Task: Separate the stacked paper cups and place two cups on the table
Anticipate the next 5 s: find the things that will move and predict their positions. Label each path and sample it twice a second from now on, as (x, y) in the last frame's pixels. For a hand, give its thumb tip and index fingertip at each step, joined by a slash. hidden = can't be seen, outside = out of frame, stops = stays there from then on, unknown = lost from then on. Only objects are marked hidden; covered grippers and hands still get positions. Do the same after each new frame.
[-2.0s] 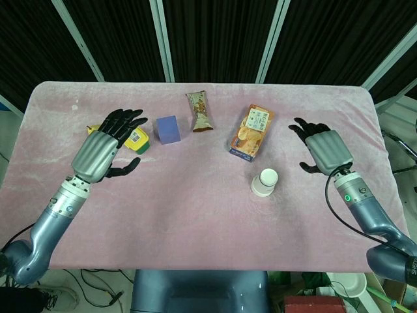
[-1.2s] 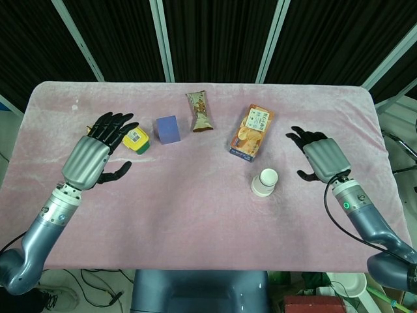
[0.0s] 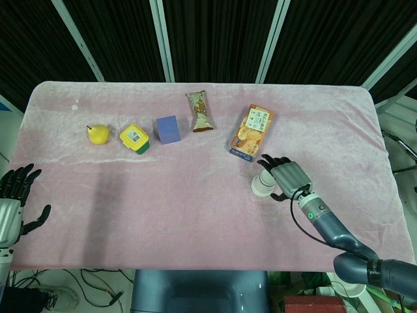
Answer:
stack of white paper cups: (265, 182) (265, 182) (265, 182) (263, 182) (265, 170) (259, 156) (244, 148) (225, 155) (219, 157) (214, 160) (215, 161)
white paper cup: (264, 184) (264, 184) (264, 184) (262, 184) (262, 172) (254, 158) (238, 149) (219, 156) (213, 158) (208, 162) (208, 163)
left robot hand: (49, 206)/(41, 171) (49, 204)/(39, 169) (48, 203)/(38, 168) (46, 203)/(36, 168) (73, 191)/(67, 154) (124, 166)/(130, 128) (158, 159)/(167, 128) (171, 156)/(180, 134) (185, 159)/(191, 142) (190, 165)/(199, 147) (192, 163)/(199, 148)
right robot hand: (271, 195)/(257, 162) (269, 196)/(255, 164) (267, 195)/(256, 169) (264, 193)/(256, 173) (265, 179)/(261, 159) (261, 162)/(259, 142) (248, 151)/(246, 133) (229, 156)/(227, 139) (223, 158)/(220, 141) (218, 162)/(215, 145) (219, 162)/(216, 145)

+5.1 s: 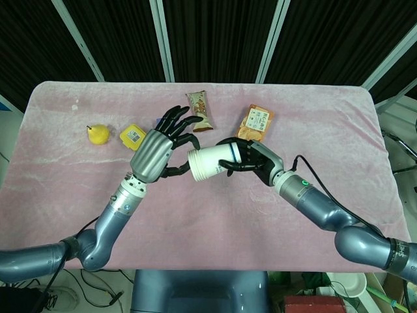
stack of white paper cups: (215, 160) (214, 162) (216, 162) (225, 160) (238, 158) (260, 168) (261, 181) (250, 191) (247, 194) (246, 198) (248, 202)
white paper cup: (208, 162) (208, 163) (207, 164) (201, 163) (180, 165) (133, 171) (101, 179) (99, 179) (104, 179) stops
left robot hand: (192, 162)/(199, 148) (191, 161)/(199, 148) (190, 162)/(197, 149) (184, 161)/(191, 150) (166, 163)/(175, 150) (129, 164)/(135, 158) (102, 170)/(106, 165) (100, 170)/(103, 166) (104, 173)/(109, 165) (105, 176)/(111, 155) (95, 182)/(102, 147)
right robot hand: (219, 162)/(216, 145) (218, 163)/(215, 146) (218, 164)/(216, 147) (226, 162)/(224, 145) (238, 162)/(236, 144) (258, 175)/(257, 156) (259, 192)/(255, 171) (249, 203)/(243, 183) (246, 205)/(239, 185) (247, 209)/(238, 184) (266, 206)/(256, 169)

